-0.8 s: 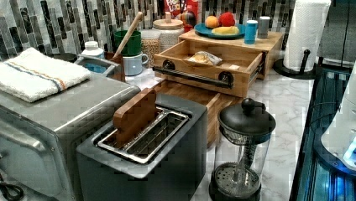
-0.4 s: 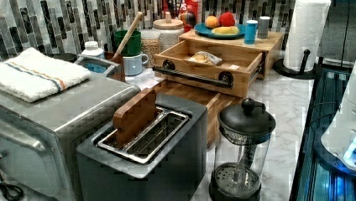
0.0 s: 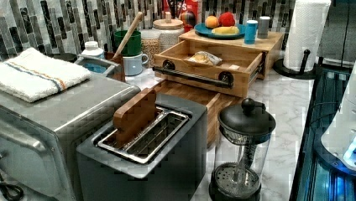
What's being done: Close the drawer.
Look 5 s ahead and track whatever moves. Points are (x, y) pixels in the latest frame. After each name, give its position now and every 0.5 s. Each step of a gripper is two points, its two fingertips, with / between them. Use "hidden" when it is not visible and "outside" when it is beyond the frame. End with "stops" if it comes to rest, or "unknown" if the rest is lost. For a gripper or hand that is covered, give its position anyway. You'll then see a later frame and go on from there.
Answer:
wooden drawer with black handle: (209, 66) (209, 66) (209, 66) (209, 66) (209, 66) (209, 66) (209, 66) (212, 63) (217, 58) (223, 54) (228, 50)
black robot gripper: (155, 16)/(174, 18) (159, 29)/(181, 27) (162, 45)/(183, 41) (165, 64)/(176, 61) (167, 83)/(170, 81) (178, 86)/(180, 85) (188, 90)/(190, 88) (196, 87)/(197, 86) (201, 81)/(203, 79) (206, 74)/(208, 72) (211, 69)/(212, 67)

